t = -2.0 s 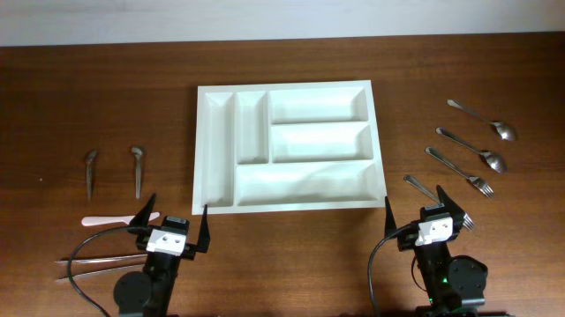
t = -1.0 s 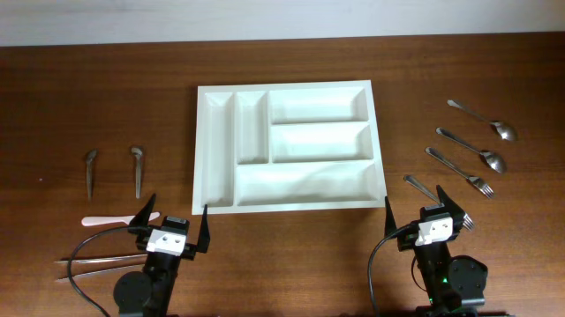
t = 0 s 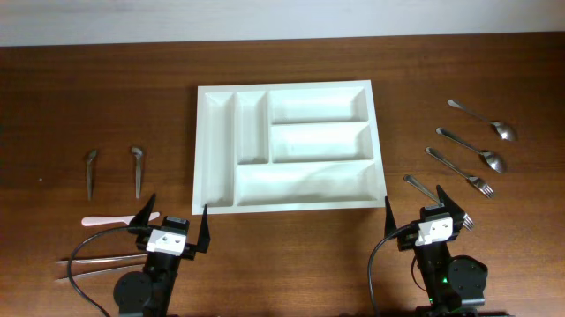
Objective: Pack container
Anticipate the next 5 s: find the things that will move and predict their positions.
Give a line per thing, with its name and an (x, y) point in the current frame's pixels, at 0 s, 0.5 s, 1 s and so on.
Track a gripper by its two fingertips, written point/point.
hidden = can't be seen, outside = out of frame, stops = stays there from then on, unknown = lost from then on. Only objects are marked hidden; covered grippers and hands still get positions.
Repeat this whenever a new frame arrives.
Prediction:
robot's right gripper: (389, 198)/(437, 188) (389, 198)/(437, 188) (393, 192)/(443, 183) (456, 178)/(519, 182) (473, 143)/(528, 134) (442, 165)/(480, 152) (426, 177)/(455, 157) (423, 183)/(447, 160) (410, 179)/(442, 169) (407, 144)/(435, 175) (456, 185)/(465, 221)

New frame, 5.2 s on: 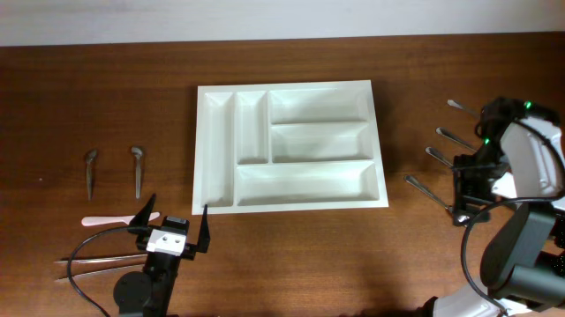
metal fork: (441, 203) (441, 203) (441, 203) (441, 203) (441, 203) (441, 202) (441, 202) (445, 173) (423, 116) (365, 97) (344, 109)
robot's right gripper: (455, 188)/(455, 224) (448, 196)/(436, 228) (454, 194)/(442, 227) (446, 190)/(435, 223) (447, 190)/(435, 222) (445, 197)/(439, 212) (442, 205)/(442, 206) (442, 184)/(442, 184) (424, 104)/(424, 104) (357, 95)/(357, 95) (338, 112)/(338, 112)

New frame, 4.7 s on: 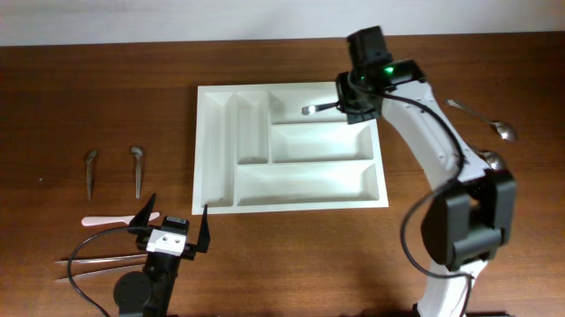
metal fork: (348, 102) (342, 114) (336, 107) (328, 113) (322, 117) stops
robot's right gripper: (343, 102)/(344, 103) (338, 112)/(338, 113) (330, 106)/(330, 106) (327, 108)/(329, 113) (335, 71)/(347, 100) (451, 100)/(460, 139) (469, 136)/(465, 168) (467, 146)/(461, 178) (461, 158)/(454, 188) (457, 154)/(452, 187) (456, 156)/(451, 189)

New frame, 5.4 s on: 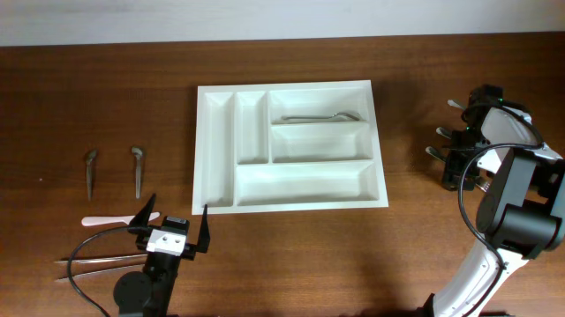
metal fork: (461, 173) (458, 176) (454, 179) (428, 126) (370, 92) (325, 101) (314, 110) stops
robot's right gripper: (456, 159)/(450, 191) (451, 173)/(450, 181) (450, 179)/(450, 179) (432, 123)/(433, 123) (343, 82)/(343, 83) (328, 83)/(330, 92) (357, 70)/(367, 107) (488, 97)/(484, 136) (482, 117)/(479, 153) (477, 129)/(474, 162) (476, 129)/(472, 162)

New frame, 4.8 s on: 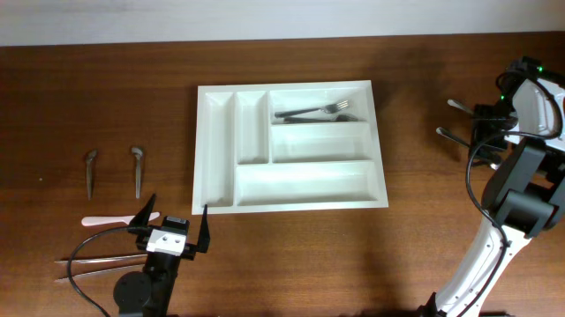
large metal spoon: (475, 151) (475, 151) (475, 151) (474, 151) (468, 148) (446, 135) (365, 131) (317, 156) (324, 151) (330, 145) (331, 144)
robot's right gripper: (476, 131)/(472, 164) (471, 130)/(468, 162) (469, 134)/(465, 163) (466, 145)/(465, 153) (461, 152)/(461, 153) (435, 130)/(435, 130) (352, 130)/(352, 132) (320, 126)/(325, 142) (357, 105)/(369, 140) (461, 66)/(463, 106) (485, 74)/(485, 74)

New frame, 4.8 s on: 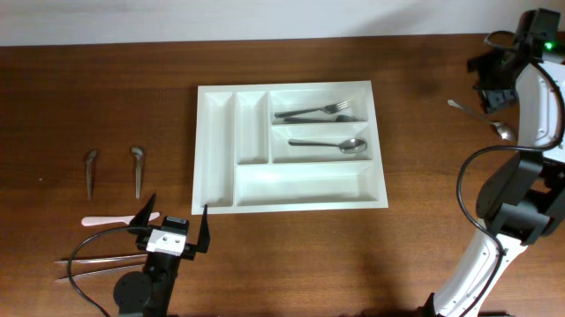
robot's right gripper: (472, 76)/(482, 98) (507, 57)/(507, 57) (498, 73)/(498, 73) (493, 94)/(493, 94) (489, 101)/(489, 101) (485, 108)/(485, 108) (484, 110)/(484, 110) (484, 110)/(484, 110) (483, 112)/(483, 112) (482, 114)/(482, 114) (479, 123)/(479, 123)

